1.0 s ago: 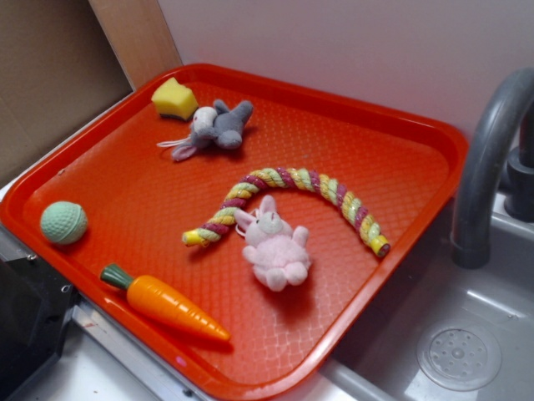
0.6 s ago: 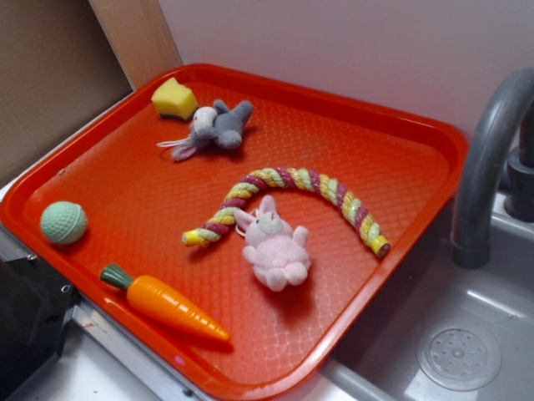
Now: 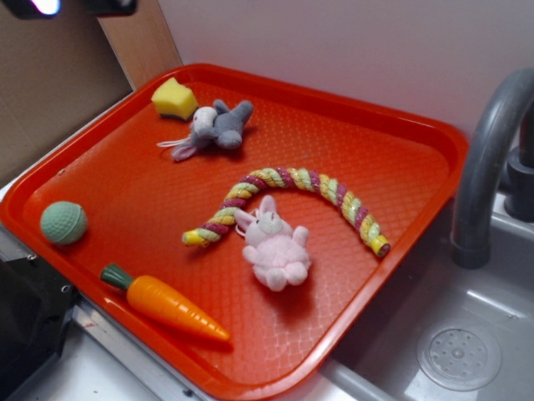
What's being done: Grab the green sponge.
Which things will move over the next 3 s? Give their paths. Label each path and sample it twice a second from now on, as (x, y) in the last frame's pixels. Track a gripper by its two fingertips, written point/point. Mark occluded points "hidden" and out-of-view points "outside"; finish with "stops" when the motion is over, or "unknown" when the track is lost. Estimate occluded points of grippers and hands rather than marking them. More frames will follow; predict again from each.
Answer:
yellow sponge with green scouring pad: (174, 99) (174, 99) (174, 99) (172, 99) (166, 100) (149, 53) (139, 24)
robot's right gripper: (68, 9)/(130, 9) (138, 52)/(195, 42) (169, 93)/(221, 81) (168, 110)/(215, 97) (178, 108)/(203, 102) (147, 63)/(164, 66) (121, 17)/(132, 23)

